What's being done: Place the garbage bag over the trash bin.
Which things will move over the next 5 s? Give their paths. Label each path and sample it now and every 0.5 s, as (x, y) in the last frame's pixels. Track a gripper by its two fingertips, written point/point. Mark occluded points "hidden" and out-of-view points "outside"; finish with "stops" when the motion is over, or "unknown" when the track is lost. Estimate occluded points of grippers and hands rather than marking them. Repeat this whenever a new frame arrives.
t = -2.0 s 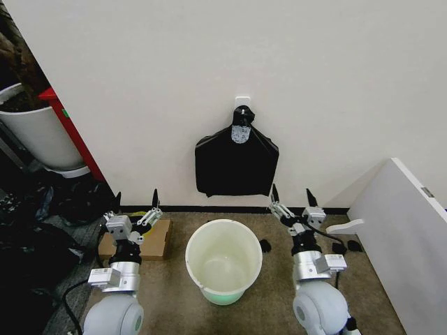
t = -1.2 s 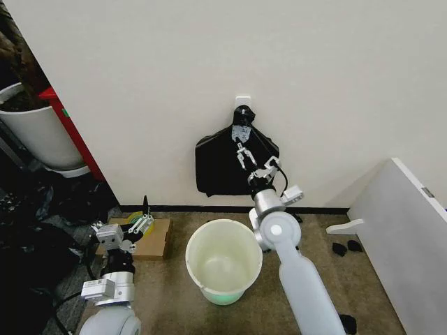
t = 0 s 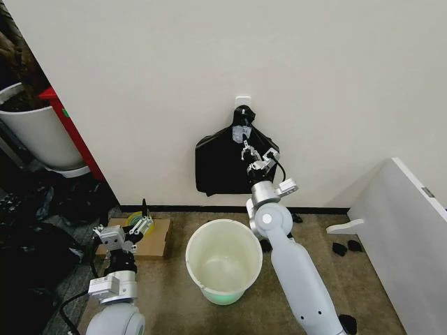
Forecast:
black garbage bag: (237, 158) (236, 159) (236, 167) (237, 174) (237, 180) stops
robot's left gripper: (109, 207)/(143, 201) (105, 208)/(139, 201) (105, 206)/(140, 200) (103, 206)/(138, 199) (104, 207)/(139, 200) (106, 207)/(141, 200) (106, 207)/(140, 200) (108, 204)/(142, 198) (108, 203)/(141, 196) (108, 200)/(142, 194) (160, 182)/(189, 187)
robot's right gripper: (244, 135)/(244, 134) (243, 165)/(242, 165) (240, 225)/(240, 225) (233, 259)/(233, 259) (240, 241)/(237, 247) (264, 232)/(254, 254) (288, 199)/(268, 220) (330, 168)/(306, 186) (278, 171)/(253, 183) (266, 178)/(257, 183) (258, 178)/(258, 178)

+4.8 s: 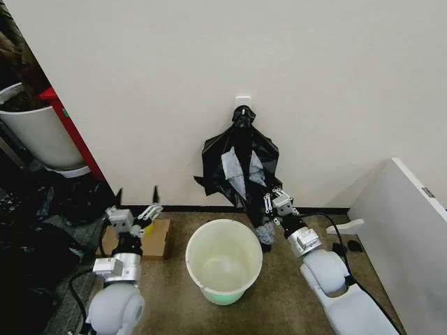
black garbage bag: (241, 182) (236, 178) (236, 176) (236, 175) (232, 176) (232, 192) (232, 209) (229, 226) (223, 237) (223, 253) (224, 264)
robot's left gripper: (123, 191)/(155, 188) (209, 182)/(233, 191) (215, 177)/(235, 182) (221, 180)/(227, 182) (203, 169)/(203, 169) (193, 174)/(193, 174) (199, 183)/(199, 183) (199, 205)/(200, 205) (192, 222)/(192, 222) (182, 247)/(182, 247) (179, 262)/(180, 262)
robot's right gripper: (262, 180)/(260, 181) (252, 176)/(252, 176) (251, 176)/(250, 176) (252, 177)/(252, 177) (266, 181)/(266, 181) (284, 182)/(284, 182) (277, 185)/(277, 185) (267, 194)/(267, 194) (255, 228)/(255, 228) (267, 262)/(266, 262) (278, 283)/(278, 283)

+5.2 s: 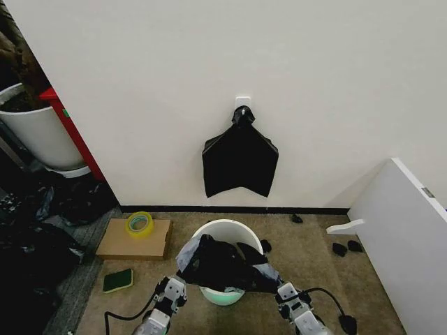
black garbage bag: (225, 267) (224, 273) (221, 274) (222, 275) (222, 276) (216, 278) (214, 278) (214, 278) (214, 278) (214, 277) (216, 271)
robot's left gripper: (183, 266)/(183, 266) (182, 273)/(182, 273) (172, 275)/(172, 275) (170, 283)/(170, 283) (175, 280)/(175, 280) (165, 281)/(175, 286) (165, 280)/(188, 299) (167, 251)/(197, 267) (164, 248)/(196, 261) (161, 251)/(193, 262) (156, 253)/(189, 262)
robot's right gripper: (281, 282)/(281, 282) (277, 290)/(277, 290) (276, 284)/(276, 284) (274, 278)/(274, 278) (272, 273)/(272, 273) (262, 277)/(255, 291) (268, 284)/(263, 322) (271, 226)/(257, 255) (262, 224)/(241, 236) (255, 230)/(241, 237) (256, 234)/(253, 235)

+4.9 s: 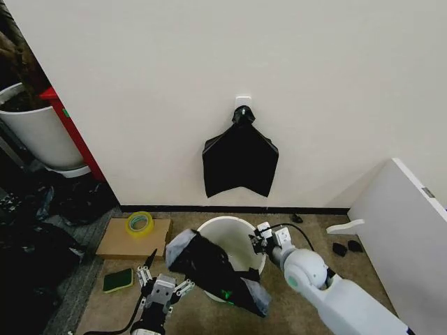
black garbage bag: (215, 272) (219, 268) (220, 260) (219, 257) (219, 258) (220, 258) (220, 257) (221, 257) (222, 257) (224, 256) (227, 253)
pale green trash bin: (229, 258) (239, 258) stops
robot's left gripper: (157, 252)/(190, 262) (155, 254)/(188, 263) (155, 254)/(188, 262) (153, 253)/(185, 261) (147, 251)/(178, 258) (145, 251)/(176, 257) (147, 253)/(177, 259) (147, 253)/(177, 259) (153, 250)/(182, 256) (182, 236)/(208, 238) (197, 248)/(222, 248)
robot's right gripper: (253, 233)/(249, 235) (276, 255)/(276, 255) (275, 260)/(274, 260) (285, 242)/(275, 237) (244, 241)/(218, 244) (236, 236)/(219, 237) (241, 237)/(214, 241) (243, 242)/(215, 248) (238, 244)/(225, 245) (239, 245)/(239, 245) (246, 243)/(246, 243)

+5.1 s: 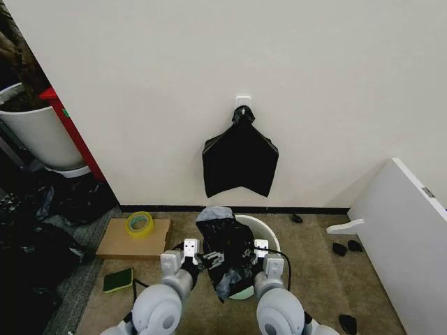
black garbage bag: (227, 252) (228, 253) (226, 251) (220, 247) (216, 238) (220, 234) (203, 229) (203, 206) (200, 207) (203, 210) (205, 210)
pale green trash bin: (242, 256) (242, 256) (239, 256) (230, 255) (218, 262) (214, 257) (197, 231) (198, 208) (195, 209) (198, 211) (200, 213)
robot's left gripper: (199, 247)/(224, 247) (205, 240)/(230, 239) (210, 244)/(222, 245) (204, 249)/(205, 249) (184, 240)/(184, 240) (183, 218)/(183, 218) (168, 200)/(168, 200) (164, 194)/(164, 194) (160, 200)/(160, 200) (162, 203)/(163, 203) (165, 204)/(165, 204)
robot's right gripper: (247, 244)/(247, 244) (247, 247)/(247, 247) (247, 246)/(247, 246) (248, 243)/(248, 243) (252, 213)/(252, 213) (267, 227)/(267, 227) (238, 245)/(238, 245) (240, 226)/(232, 228) (251, 237)/(231, 255) (244, 236)/(229, 257) (233, 239)/(228, 246)

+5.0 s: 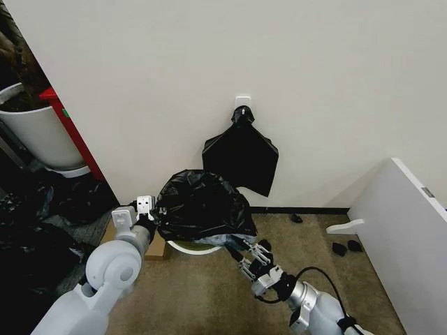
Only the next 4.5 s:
black garbage bag: (205, 210) (205, 210) (204, 211) (204, 212) (204, 213) (209, 218) (210, 216) (206, 208) (212, 211) (221, 215)
pale green trash bin: (200, 213) (200, 213) (200, 213) (200, 214) (202, 215) (209, 215) (210, 212) (206, 208) (212, 211) (221, 215)
robot's left gripper: (165, 204)/(165, 204) (166, 204)/(166, 204) (164, 204)/(164, 204) (165, 205)/(165, 205) (167, 205)/(168, 205) (172, 204)/(172, 204) (179, 205)/(179, 205) (172, 202)/(172, 202) (178, 207)/(178, 207) (182, 197)/(182, 197)
robot's right gripper: (233, 239)/(228, 246) (229, 251)/(229, 251) (236, 243)/(229, 253) (233, 245)/(224, 266) (231, 248)/(228, 255) (216, 270)/(216, 270) (235, 248)/(235, 248) (258, 242)/(253, 252) (277, 187)/(262, 194) (246, 210)/(246, 210)

